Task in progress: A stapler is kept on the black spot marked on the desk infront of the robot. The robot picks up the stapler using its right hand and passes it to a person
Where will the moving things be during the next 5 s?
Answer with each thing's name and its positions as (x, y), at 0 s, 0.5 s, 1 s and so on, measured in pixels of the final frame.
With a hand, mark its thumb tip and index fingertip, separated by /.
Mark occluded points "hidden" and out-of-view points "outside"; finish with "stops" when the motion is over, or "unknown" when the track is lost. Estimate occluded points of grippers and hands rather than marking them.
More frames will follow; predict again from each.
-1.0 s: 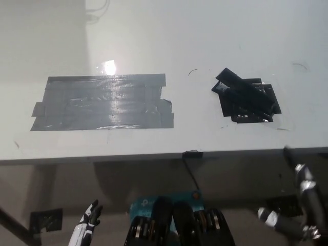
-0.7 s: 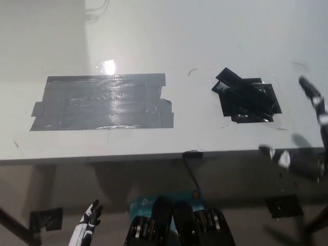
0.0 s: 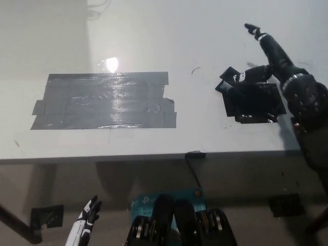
black stapler: (246, 93) (246, 93) (246, 93) (244, 101) (250, 98) (249, 98) (241, 85) (216, 24) (186, 13) (201, 37) (195, 18)
left robot hand: (97, 216)/(96, 196) (98, 214)/(97, 194) (98, 210)/(98, 190) (99, 205)/(98, 186) (99, 202)/(99, 182) (99, 202)/(99, 182) (100, 202)/(99, 183) (100, 202)/(100, 182) (100, 200)/(101, 181) (100, 200)/(103, 182) (102, 199)/(106, 182)
right robot hand: (234, 78)/(245, 25) (227, 99)/(237, 57) (227, 100)/(235, 70) (227, 96)/(236, 66) (231, 88)/(245, 70) (236, 83)/(249, 74) (229, 66)/(245, 61) (210, 16)/(227, 4) (172, 3)/(192, 0) (178, 36)/(197, 13) (167, 32)/(194, 0)
human hand: outside outside outside outside outside outside outside (218, 25)/(202, 64) (218, 35)/(203, 69) (206, 18)/(189, 54) (201, 2)/(187, 25)

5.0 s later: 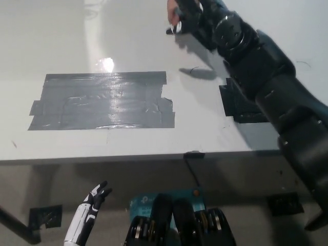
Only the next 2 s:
left robot hand: (102, 199)/(106, 182) (105, 201)/(110, 184) (107, 206)/(112, 189) (108, 209)/(112, 191) (109, 215)/(113, 196)
right robot hand: (167, 32)/(194, 0) outside (203, 40)/(226, 15) (225, 160)/(242, 93) (233, 233)/(261, 170)

